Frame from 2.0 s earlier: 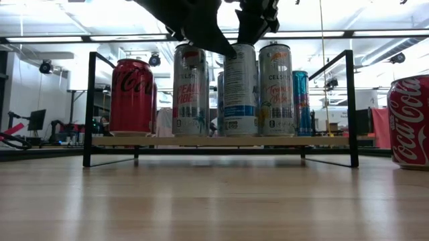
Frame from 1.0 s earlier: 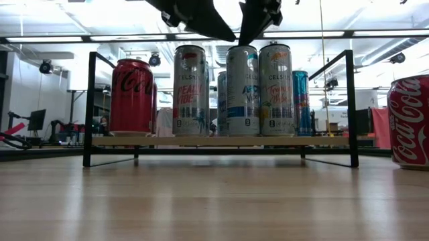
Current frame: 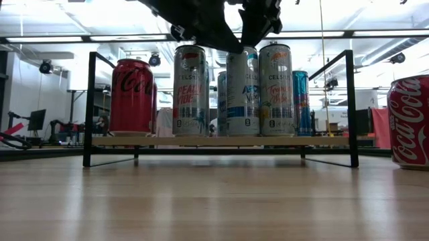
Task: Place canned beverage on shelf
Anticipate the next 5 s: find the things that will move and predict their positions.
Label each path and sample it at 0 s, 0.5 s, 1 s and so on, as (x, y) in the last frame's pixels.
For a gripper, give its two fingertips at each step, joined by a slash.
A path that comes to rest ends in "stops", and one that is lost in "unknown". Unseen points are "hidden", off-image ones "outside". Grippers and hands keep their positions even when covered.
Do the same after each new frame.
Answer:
robot's left gripper: (237, 48)/(237, 48) (232, 45)/(232, 45) (236, 47)/(236, 47) (236, 52)/(236, 52) (229, 54)/(229, 54) (227, 54)/(227, 54) (225, 54)/(225, 54) (220, 18)/(220, 18) outside outside outside
robot's right gripper: (243, 55)/(243, 55) (240, 50)/(240, 50) (240, 57)/(240, 57) (242, 58)/(242, 58) (243, 57)/(243, 57) (249, 54)/(249, 54) (249, 53)/(249, 53) (237, 37)/(237, 37) (223, 31)/(223, 31) (222, 57)/(222, 57) (223, 70)/(223, 70)

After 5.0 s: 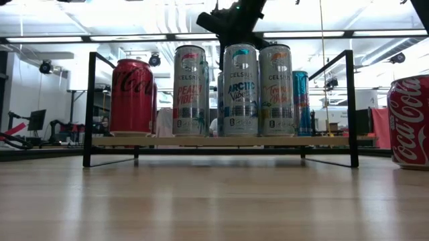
robot's right gripper: (223, 70)/(223, 70) (223, 70)/(223, 70) (225, 75)/(225, 75) (224, 73)/(224, 73) (222, 67)/(222, 67) (215, 74)/(215, 74) (223, 77)/(223, 77) (215, 68)/(215, 68) (222, 80)/(222, 80) (222, 79)/(222, 79) (218, 50)/(218, 50)

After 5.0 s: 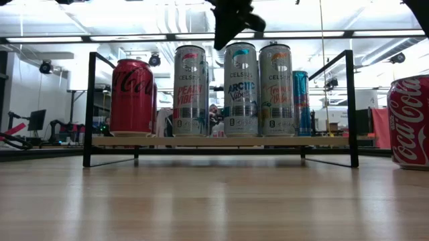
robot's right gripper: (218, 50)/(218, 50) (227, 25)/(227, 25) (246, 34)/(246, 34) (245, 49)/(245, 49) (240, 53)/(240, 53) (230, 57)/(230, 57) (230, 61)/(230, 61) (231, 63)/(231, 63) (226, 35)/(226, 35) outside outside

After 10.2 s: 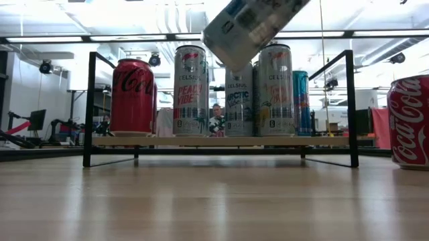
silver and blue Celsius Arctic Vibe can: (259, 15) (224, 4) (216, 3) (208, 2) hidden hidden hidden hidden hidden (252, 2) (237, 17)
robot's left gripper: outside (221, 6)/outside (232, 16)/(248, 5) (224, 2)/outside outside outside outside outside outside outside outside
robot's right gripper: outside outside outside outside outside outside outside outside outside outside outside/(234, 11)

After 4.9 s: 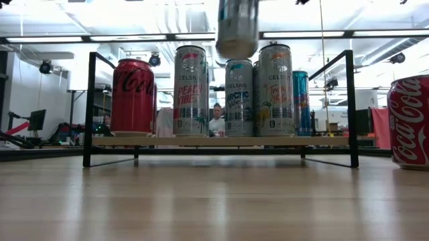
silver and blue Celsius Arctic Vibe can: (239, 9) (231, 50) (232, 63) (233, 68) (235, 72) (237, 78) (241, 88) stops
robot's right gripper: outside/(237, 0) (211, 32)/(233, 45) (211, 47)/(234, 55) (213, 52)/(235, 58) (215, 53)/(238, 57) (218, 60)/(240, 65) (222, 68)/(244, 72) (220, 70)/(245, 74) (219, 69)/(246, 74) stops

